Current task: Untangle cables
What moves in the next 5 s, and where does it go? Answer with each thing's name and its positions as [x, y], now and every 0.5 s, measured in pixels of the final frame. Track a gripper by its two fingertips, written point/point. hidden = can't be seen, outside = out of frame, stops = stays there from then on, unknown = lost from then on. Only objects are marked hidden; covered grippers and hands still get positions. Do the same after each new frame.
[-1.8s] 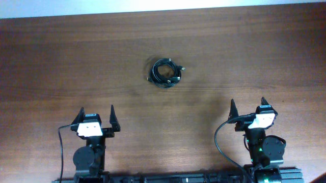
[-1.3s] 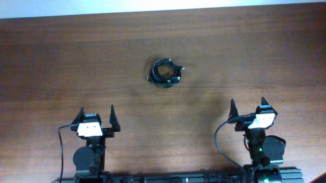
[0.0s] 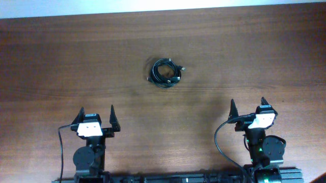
black cable: [166, 73] [166, 73] [166, 73] [166, 73] [166, 73] [166, 73] [165, 70] [161, 59] [158, 68] [157, 83] [160, 60]
black cable: [166, 73] [166, 73] [166, 73] [166, 73] [166, 73] [166, 73] [165, 70] [161, 59] [158, 68] [157, 83] [160, 60]
short black cable: [166, 73] [166, 73] [166, 73] [166, 73] [166, 73] [166, 73] [165, 70] [161, 59] [158, 68] [157, 83] [160, 60]
left gripper: [83, 107]/[112, 105] [83, 107]/[112, 105] [83, 107]/[112, 105] [81, 106]/[111, 104] [90, 87]/[123, 97] [123, 47]/[142, 71] [164, 61]/[164, 78] [155, 49]/[155, 59] [149, 57]/[149, 62] [148, 67]/[147, 72] [143, 41]/[142, 46]

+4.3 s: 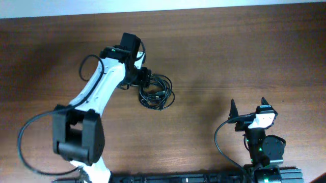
black cable: [156, 92] [159, 69] [152, 63] [138, 76] [138, 76] [138, 76] [128, 71] [112, 63] [96, 54] [83, 40] [90, 42]
black cable: [156, 92] [159, 69] [152, 62] [139, 73] [139, 73] [139, 73] [140, 72] [142, 70] [144, 68] [144, 67] [142, 71]
short black cable: [156, 92] [159, 69] [153, 60] [142, 68] [141, 66] [140, 65] [140, 66] [141, 67] stops
left gripper: [149, 78]/[148, 82] [145, 51]/[144, 56] [141, 34]/[142, 42] [134, 35]/[135, 47] [123, 42]/[123, 53] [121, 50]/[120, 57] [108, 49]/[108, 54] [85, 43]/[85, 48] [61, 37]/[62, 42] [44, 22]/[46, 26] outside

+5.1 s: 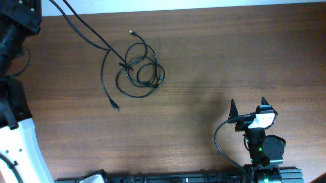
black cable: [93, 43] [94, 38] [124, 37] [111, 38] [122, 25] [60, 22] [69, 52] [64, 51] [38, 46] [33, 51] [33, 48]
left gripper: outside outside outside outside outside [24, 12]/[25, 17] [17, 34]/[15, 42] [31, 62]/[33, 71] outside [26, 52]/[26, 62] [61, 56]/[60, 64]

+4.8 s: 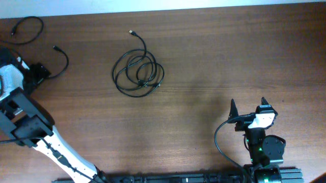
black cable: [33, 51] [33, 44] [34, 42] [39, 42] [43, 43] [40, 44] [39, 41] [39, 38] stops
black cable: [139, 73] [139, 73] [139, 73] [139, 73] [139, 73] [139, 73] [139, 73] [139, 73] [139, 73] [139, 73] [146, 55]
left gripper: [46, 69]/[45, 78] [85, 37]/[84, 43] [18, 41]/[22, 50] [31, 44]/[31, 51] [44, 47]/[41, 53] [61, 48]/[56, 61] [76, 47]/[77, 60] [97, 34]/[94, 44] [142, 36]/[136, 49] [150, 51]/[147, 62] [141, 40]/[140, 48]

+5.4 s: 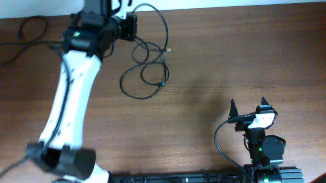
black cable: [152, 42] [119, 35] [113, 46] [126, 58] [138, 70] [141, 70] [147, 58] [82, 56] [28, 67] [39, 75] [50, 84]
short black cable: [144, 72] [134, 69] stops
left gripper: [134, 29]/[134, 36] outside outside outside [116, 63]/[115, 71] [115, 56]/[114, 62] outside outside outside outside [17, 72]/[15, 79]

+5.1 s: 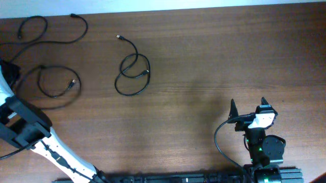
black cable: [53, 86] [53, 87] [54, 87] [51, 81] [48, 77] stops
short black cable: [132, 70] [132, 70] [132, 70] [132, 70] [132, 70] [132, 70] [132, 70] [134, 70] [138, 68] [119, 57] [93, 49]
left gripper: [17, 72]/[15, 79] [30, 80]/[28, 91] [44, 83]/[42, 93] [43, 84]/[41, 93] [39, 79]/[39, 101] [96, 39]/[98, 54] [120, 47]/[120, 59] [133, 60]/[132, 70] [128, 60]/[127, 65] [109, 48]/[108, 53] [86, 42]/[85, 47]

